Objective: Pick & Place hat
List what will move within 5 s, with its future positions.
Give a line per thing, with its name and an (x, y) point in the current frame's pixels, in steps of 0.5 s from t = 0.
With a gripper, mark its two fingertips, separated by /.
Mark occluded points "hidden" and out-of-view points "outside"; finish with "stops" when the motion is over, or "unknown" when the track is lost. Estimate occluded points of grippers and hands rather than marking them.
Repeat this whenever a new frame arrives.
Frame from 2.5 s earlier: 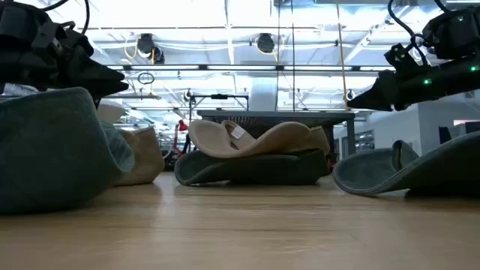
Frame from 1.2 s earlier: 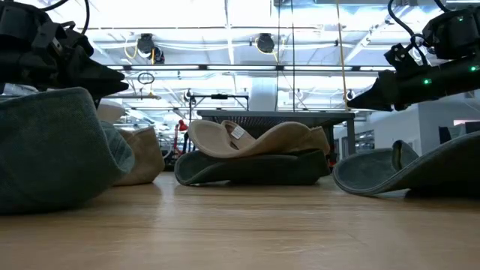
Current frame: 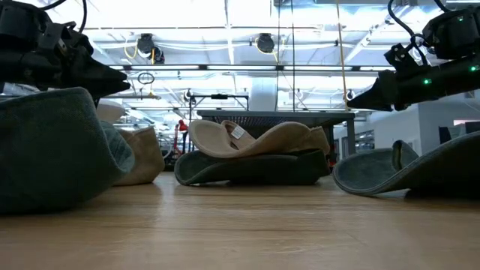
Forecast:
dark green baseball cap: (54, 151) (54, 151) (54, 151) (54, 151) (54, 151) (54, 151) (54, 151) (54, 151) (54, 151) (58, 143) (79, 102)
robot's left gripper: (139, 78)/(136, 70) (138, 78)/(136, 69) (141, 53)/(138, 43) (141, 19)/(139, 9) outside outside outside outside outside outside outside
robot's right gripper: (351, 112)/(354, 113) (351, 113)/(353, 112) (350, 108)/(352, 108) (348, 103)/(350, 106) stops

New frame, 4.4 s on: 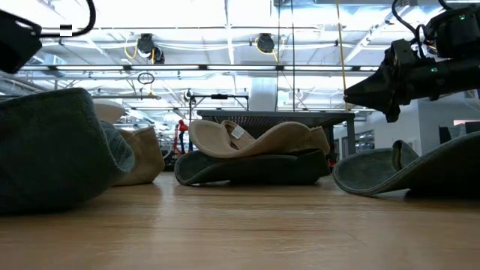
dark green baseball cap: (54, 151) (75, 110) (96, 69) (116, 29) (107, 7) (150, 6) (176, 5) hidden hidden hidden hidden
robot's right gripper: (347, 100)/(347, 105) (347, 100)/(348, 106) (345, 89)/(346, 96) (343, 73)/(343, 82) (346, 42)/(344, 52) (345, 37)/(344, 47) outside/(332, 13) outside outside outside outside

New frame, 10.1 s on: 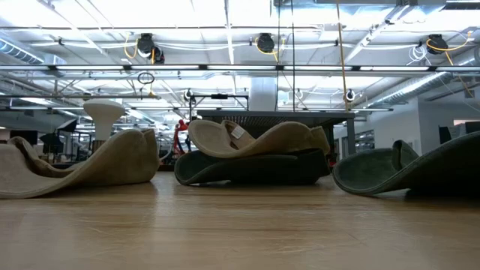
dark green baseball cap: hidden hidden hidden hidden hidden hidden hidden hidden (277, 18) (264, 34) (255, 45)
robot's right gripper: outside outside outside outside outside outside outside outside outside (257, 3)/(257, 3) (250, 30)/(250, 30)

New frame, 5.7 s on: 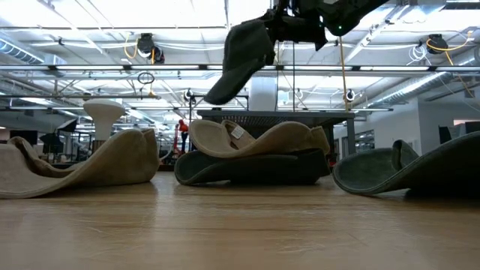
dark green baseball cap: (242, 60) (239, 83) (238, 96) (244, 101) (249, 102) stops
robot's right gripper: (248, 23)/(248, 23) (247, 48)/(247, 48) (253, 74)/(253, 74) (267, 89)/(267, 89) (270, 82)/(271, 85) (282, 68)/(289, 77) (312, 59)/(317, 67) (328, 30)/(329, 44) (335, 27)/(332, 44) (362, 8)/(355, 36) outside

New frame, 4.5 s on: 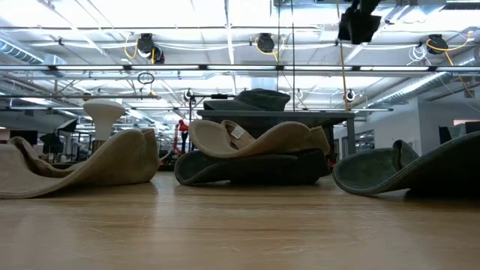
dark green baseball cap: (421, 167) (421, 167) (421, 167) (421, 154) (419, 121) (417, 88) (388, 58) (341, 32) hidden hidden hidden
robot's right gripper: (362, 8)/(355, 36) outside outside/(478, 39) outside/(457, 128) (457, 135)/(454, 134) (402, 38)/(402, 38) (377, 19)/(377, 20) outside outside outside outside

